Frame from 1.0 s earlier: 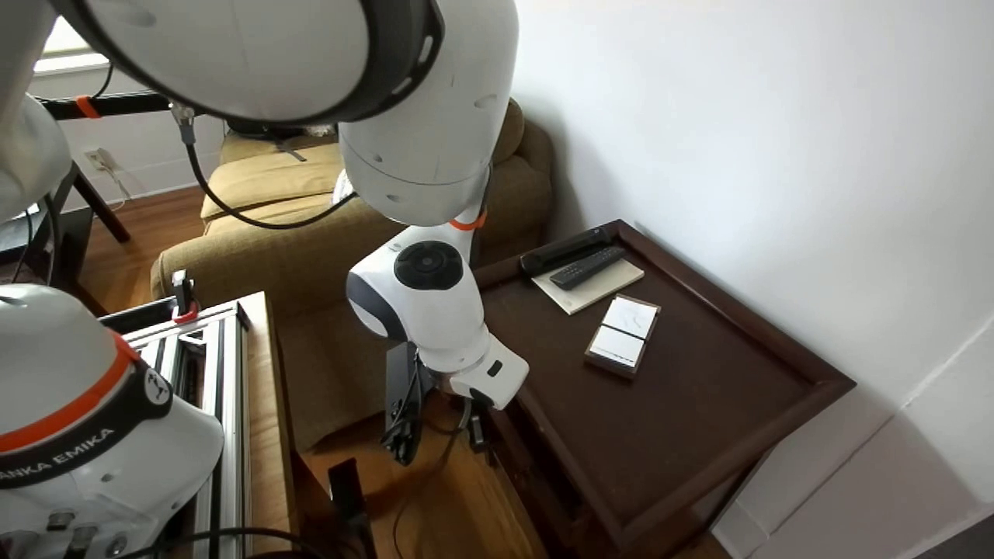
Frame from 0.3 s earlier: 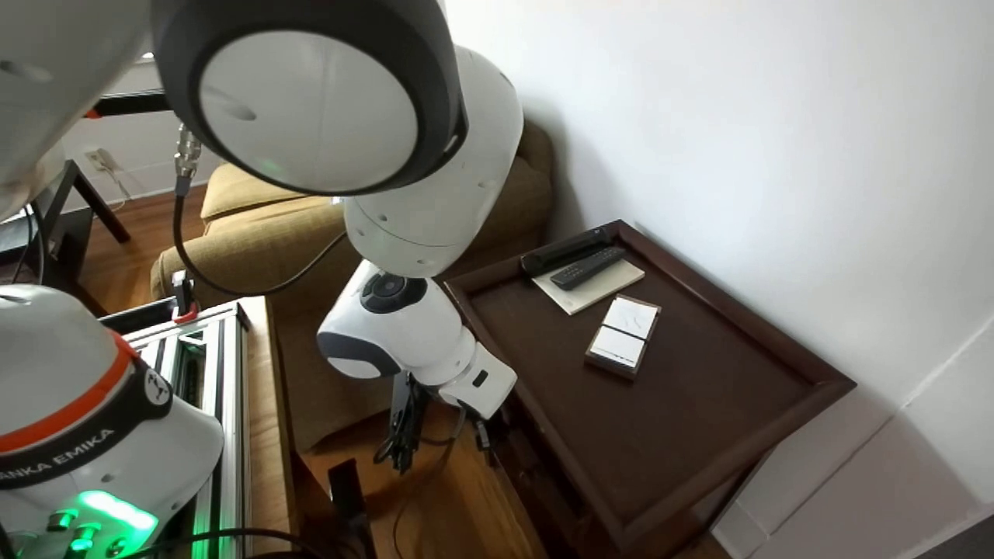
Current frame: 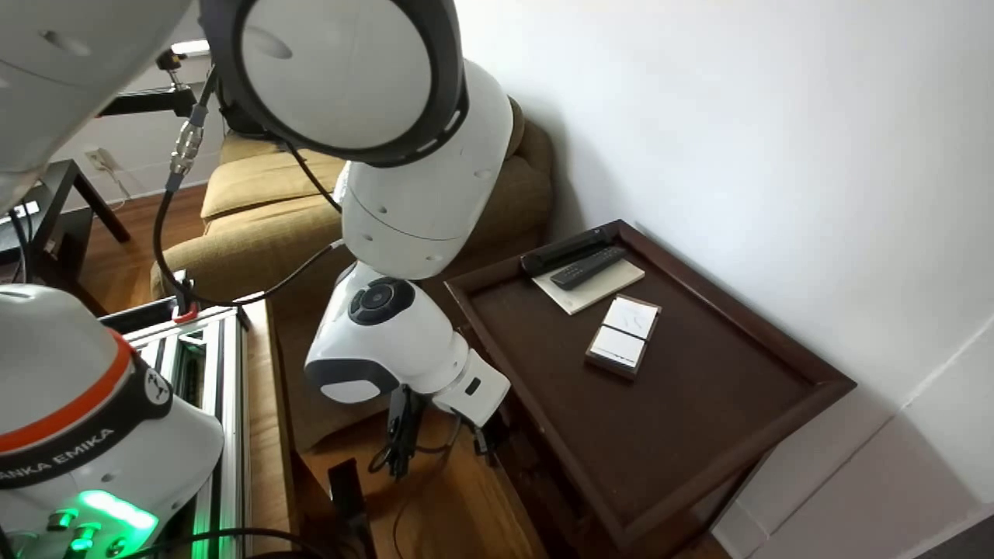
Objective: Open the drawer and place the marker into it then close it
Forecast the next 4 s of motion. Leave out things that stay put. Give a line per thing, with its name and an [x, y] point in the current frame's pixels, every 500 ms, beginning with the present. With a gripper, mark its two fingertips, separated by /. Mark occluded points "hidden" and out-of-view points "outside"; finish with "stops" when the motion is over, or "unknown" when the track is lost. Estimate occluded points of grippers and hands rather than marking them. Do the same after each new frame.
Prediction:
gripper: [505, 431]/[504, 431] [518, 427]/[518, 427] [510, 442]/[508, 419] [480, 465]/[481, 412] [474, 460]/[474, 406] [501, 422]/[495, 371] [502, 393]/[492, 344] [504, 381]/[494, 335] [505, 366]/[494, 321]

